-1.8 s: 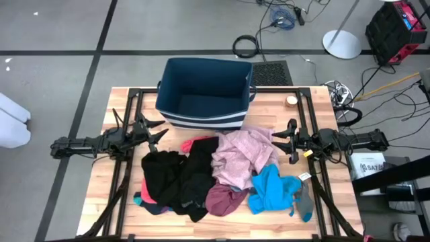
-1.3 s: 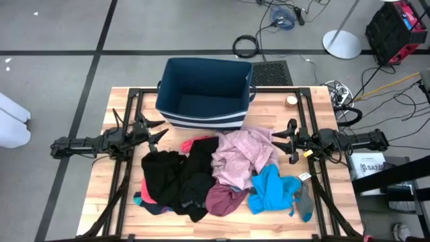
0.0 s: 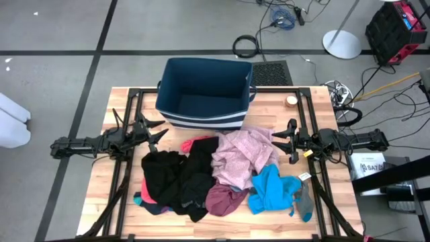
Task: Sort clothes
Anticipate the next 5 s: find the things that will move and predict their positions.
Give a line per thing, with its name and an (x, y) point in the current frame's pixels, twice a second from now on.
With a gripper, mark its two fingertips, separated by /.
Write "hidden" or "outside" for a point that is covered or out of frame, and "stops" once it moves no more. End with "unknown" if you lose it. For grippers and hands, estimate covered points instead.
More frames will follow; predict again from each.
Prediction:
robot's left gripper: (166, 122)/(169, 130) (166, 122)/(170, 130) (166, 122)/(170, 130) (167, 124)/(170, 132) (165, 124)/(164, 131) (169, 112)/(170, 120) (182, 109)/(184, 118) (183, 125)/(185, 134) (181, 144)/(181, 154) (182, 155)/(181, 164) (180, 161)/(178, 171)
robot's right gripper: (271, 142)/(271, 135) (271, 142)/(271, 135) (271, 141)/(271, 134) (272, 140)/(272, 134) (273, 140)/(272, 133) (283, 131)/(283, 123) (277, 128)/(277, 120) (256, 151)/(254, 143) (247, 169)/(244, 161) (236, 189)/(233, 181) (237, 205)/(238, 200)

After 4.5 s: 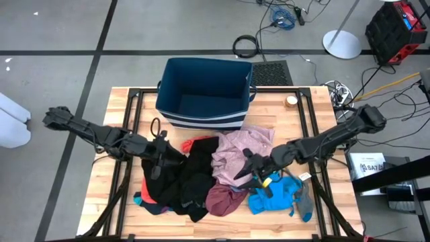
robot's left gripper: (182, 155)/(181, 164) (180, 161)/(178, 171) (181, 160)/(179, 169) (182, 157)/(180, 167) (183, 153)/(183, 163) (187, 165)/(186, 174) (188, 164)/(187, 173) (181, 152)/(183, 160) (179, 144)/(182, 151) (178, 142)/(183, 147) (179, 139)/(184, 144)
robot's right gripper: (236, 189)/(233, 181) (237, 205)/(238, 200) (266, 212)/(269, 208) (275, 193)/(278, 188) (257, 183)/(259, 176) (239, 176)/(238, 167) (228, 168)/(228, 160) (219, 169)/(220, 161) stops

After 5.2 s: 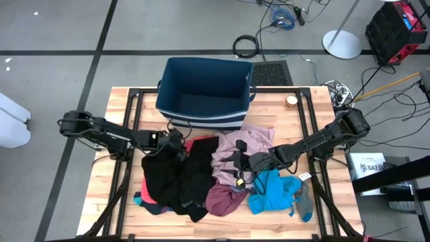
pink sock: (196, 143) (198, 142) (199, 142) (203, 148) (209, 153) (212, 157) (213, 158) (217, 159) (212, 116) (210, 95) (208, 91)
robot's left gripper: (181, 143)/(186, 148) (184, 145)/(189, 150) (191, 153)/(191, 153) (203, 150)/(203, 150) (208, 155)/(208, 155) (213, 158)/(213, 158) (210, 154)/(211, 160) (193, 150)/(195, 158) (187, 152)/(190, 160) stops
robot's right gripper: (220, 169)/(221, 161) (220, 169)/(221, 161) (220, 169)/(220, 161) (216, 165)/(216, 157) (215, 160)/(215, 152) (215, 159)/(215, 152) (215, 157)/(215, 157) (220, 156)/(220, 156) (222, 114)/(222, 114) (205, 76)/(205, 76) (208, 81)/(208, 81)

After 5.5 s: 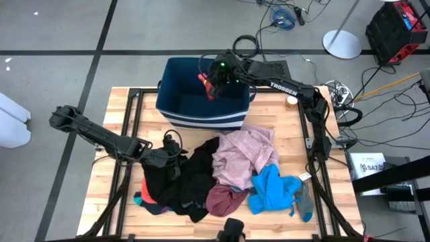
pink sock: (207, 86) (209, 94) (210, 99) stops
long black garment: (179, 171) (179, 171) (179, 171) (179, 171) (179, 171) (179, 171) (181, 171) (183, 171) (187, 169) (193, 166) (195, 167)
robot's left gripper: (188, 153)/(190, 160) (191, 157)/(192, 165) (186, 180)/(184, 187) (152, 208)/(154, 213) (148, 204)/(150, 211) (160, 195)/(161, 204) (163, 190)/(164, 198) (165, 191)/(165, 191) (184, 168)/(184, 168) (196, 166)/(196, 166) (198, 165)/(198, 166)
robot's right gripper: (209, 80)/(212, 74) (210, 81)/(214, 71) (223, 110)/(224, 100) (232, 141)/(231, 131) (235, 143)/(233, 132) (241, 141)/(240, 130) (243, 144)/(243, 133) (252, 152)/(254, 142) (224, 173)/(220, 162) (202, 172)/(200, 159) (195, 167)/(195, 166)

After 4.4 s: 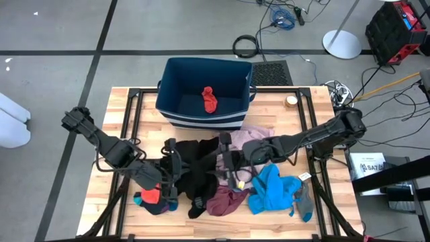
long black garment: (192, 166) (195, 167) (201, 167) (226, 143) (286, 106) (283, 102) (280, 99) (277, 96) (274, 109) (272, 117) (271, 117)
robot's left gripper: (196, 166)/(196, 167) (199, 165)/(199, 166) (190, 158)/(190, 167) (185, 150)/(187, 160) (185, 149)/(187, 159) (185, 147)/(187, 157) (185, 145)/(188, 155) (186, 146)/(188, 156) stops
robot's right gripper: (204, 171)/(202, 158) (194, 171)/(193, 164) (209, 154)/(209, 154) (259, 114)/(259, 114) (337, 57)/(337, 57) (367, 27)/(367, 27) (324, 38)/(324, 38) (296, 52)/(296, 52) (280, 86)/(280, 86) (277, 109)/(277, 108) (277, 117)/(283, 113)

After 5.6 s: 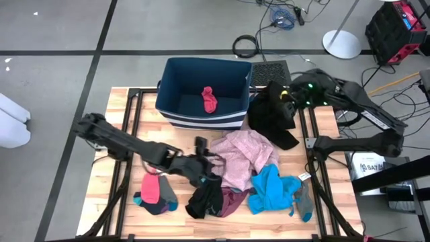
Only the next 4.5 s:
light pink shirt: (243, 157) (243, 157) (243, 157) (240, 154) (221, 142) (200, 134) (185, 136) (183, 145) stops
robot's left gripper: (217, 155)/(215, 165) (240, 147)/(236, 154) (243, 142)/(240, 145) (227, 140)/(227, 141) (184, 119)/(184, 119) (150, 100)/(150, 100) (141, 100)/(141, 100) (143, 103)/(143, 103) stops
robot's right gripper: (277, 106)/(284, 99) (270, 113)/(275, 105) (266, 114)/(271, 106) (266, 114)/(272, 105) (265, 112)/(270, 103) (265, 112)/(270, 103) (262, 116)/(266, 106) (238, 137)/(239, 127) (224, 134)/(224, 133) (244, 114)/(244, 114)

